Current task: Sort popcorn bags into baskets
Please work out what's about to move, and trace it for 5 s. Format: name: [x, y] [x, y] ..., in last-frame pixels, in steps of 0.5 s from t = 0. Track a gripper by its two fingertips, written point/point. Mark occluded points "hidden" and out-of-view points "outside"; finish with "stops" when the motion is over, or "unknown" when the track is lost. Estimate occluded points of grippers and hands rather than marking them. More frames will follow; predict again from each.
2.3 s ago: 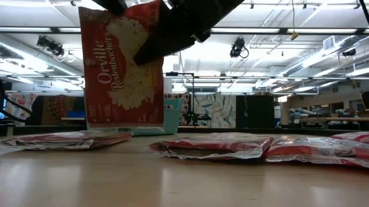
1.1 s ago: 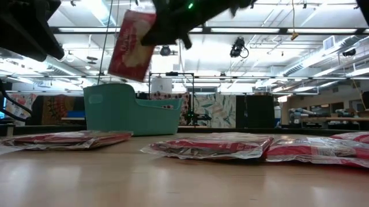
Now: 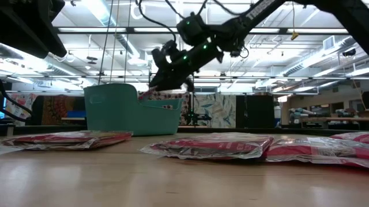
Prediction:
red popcorn bag: [69, 140] [69, 140] [69, 140] [69, 140] [70, 137] [89, 118] [119, 92] [138, 75] [140, 72] [143, 68] [162, 58]
robot's left gripper: [64, 55]/[48, 57] [57, 74]/[37, 76] [43, 111]/outside [57, 129]/[16, 153] [37, 147]/[27, 152] [53, 104]/[52, 104] [104, 42]/[104, 42] [133, 20]/[133, 20] [138, 9]/[138, 8] outside [134, 3]/outside
robot's right gripper: [149, 86]/[155, 89] [159, 70]/[164, 71] [173, 61]/[178, 61] [175, 49]/[180, 50] [175, 45]/[180, 46] [164, 25]/[166, 29] [152, 11]/[154, 13] [154, 16]/[154, 18] [154, 24]/[155, 24] [155, 32]/[155, 32] [176, 46]/[176, 46]

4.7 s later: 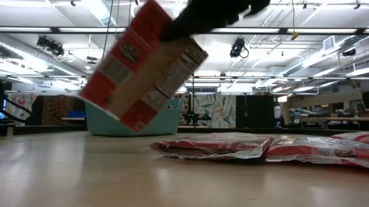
red popcorn bag: [144, 67] [174, 52] [172, 48] [158, 60] [152, 81] [139, 89] [132, 92] [135, 102] stops
robot's left gripper: outside [120, 2]/outside [102, 17]/[95, 12] outside outside outside outside [77, 7]/outside [74, 13]/[64, 3] [87, 41]/[76, 32] [112, 62]/[98, 55]
robot's right gripper: [160, 40]/[160, 40] [187, 39]/[187, 38] [171, 31]/[172, 31] [150, 39]/[151, 39] [153, 77]/[154, 76] [126, 74]/[130, 74] [115, 63]/[121, 67] [135, 71]/[138, 75] [167, 78]/[166, 79] [235, 95]/[226, 94] [331, 102]/[312, 96]

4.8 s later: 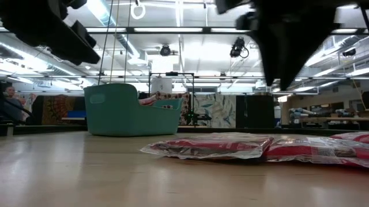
red popcorn bag: [210, 146] [210, 146] [210, 146] [218, 145] [228, 141] [209, 133] [205, 122] [201, 107] [193, 92] [186, 76] [154, 67]
robot's left gripper: [98, 61]/[87, 53] [137, 68]/[121, 63] [189, 97]/[170, 108] [197, 138]/[182, 159] [179, 158]/[178, 158] [176, 126]/[176, 126] [185, 113]/[185, 113] [184, 86]/[184, 86] [166, 63]/[159, 60] [123, 53]/[113, 51] [79, 55]/[64, 51]
robot's right gripper: [283, 91]/[270, 86] outside/[363, 91] outside [344, 57]/[331, 64] [268, 57]/[262, 62] [270, 95]/[251, 88] [264, 148]/[238, 121] [226, 128]/[223, 120] [224, 112]/[223, 111] [211, 68]/[210, 67] [168, 61]/[168, 61]

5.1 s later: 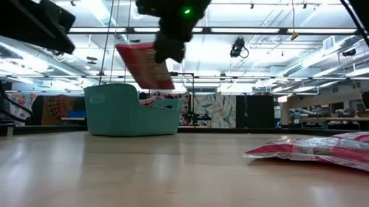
red popcorn bag: [146, 66] [140, 72] [136, 84] [138, 104] [138, 104] [138, 104] [138, 104] [138, 104] [138, 104] [138, 104] hidden
red popcorn bag: [315, 152] [315, 152] [315, 152] [315, 152] [315, 152] [315, 152] [315, 152] [281, 149] [211, 142] [194, 141] [191, 141]
robot's left gripper: [72, 50]/[55, 46] [60, 46]/[40, 41] [86, 36]/[74, 28] [82, 31]/[67, 21] [83, 31]/[68, 23] [110, 44]/[104, 37] [130, 44]/[124, 37] [148, 58]/[142, 52] [139, 73]/[132, 70] [142, 117]/[125, 129] [172, 123]/[156, 142]
robot's right gripper: [158, 62]/[158, 61] [148, 68]/[148, 68] [143, 74]/[145, 73] [137, 60]/[140, 62] [176, 54]/[177, 57] [247, 67]/[241, 70] outside/[353, 99] outside/[352, 136] [208, 132]/[206, 125] [245, 107]/[242, 103] [280, 83]/[275, 79]

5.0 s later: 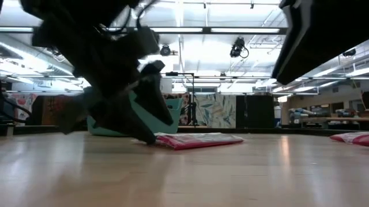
red popcorn bag: [191, 141] [193, 141] [190, 140] [194, 110] [199, 88] [194, 89] [176, 69] [172, 51] [156, 34] [148, 50] [141, 79]
robot's left gripper: [172, 123]/[156, 142] [167, 139]/[153, 151] [159, 139]/[159, 140] [174, 89]/[174, 89] [183, 52]/[183, 52] [168, 50]/[156, 44] [161, 68]/[147, 69] [153, 59]/[151, 58] [128, 31]/[126, 30] [144, 53]/[144, 53] [131, 82]/[133, 81]
robot's right gripper: [280, 83]/[275, 79] [280, 65]/[277, 62] [253, 50]/[249, 49] [225, 83]/[221, 71] [212, 91]/[211, 84] [206, 101]/[207, 100] [175, 67]/[177, 68] [171, 49]/[174, 51] [195, 10]/[197, 14] [203, 39]/[205, 42] [200, 37]/[202, 41]

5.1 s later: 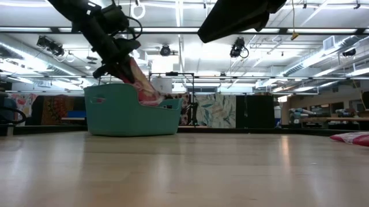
red popcorn bag: [140, 85] [137, 94] [144, 104] stops
red popcorn bag: [357, 139] [357, 139] [357, 139] [357, 139] [357, 139] [357, 138] [357, 137] [348, 139] stops
red popcorn bag: hidden hidden hidden hidden hidden hidden [364, 144] [290, 150] [285, 150] [261, 149] [238, 149]
robot's left gripper: [132, 83]/[134, 82] [130, 85]/[136, 82] [137, 71]/[141, 68] [142, 65]/[142, 57] [136, 56]/[131, 46] [128, 48]/[119, 36] [126, 47]/[118, 36] [127, 47]/[119, 35] [140, 59]/[124, 50] [164, 102]/[150, 107] [183, 125]/[167, 139]
robot's right gripper: [200, 37]/[202, 41] [199, 33]/[202, 38] [201, 36]/[203, 39] [215, 46]/[215, 51] outside outside outside [252, 97]/[252, 99] [292, 85]/[290, 87] [336, 112]/[335, 113] [288, 148]/[288, 148]

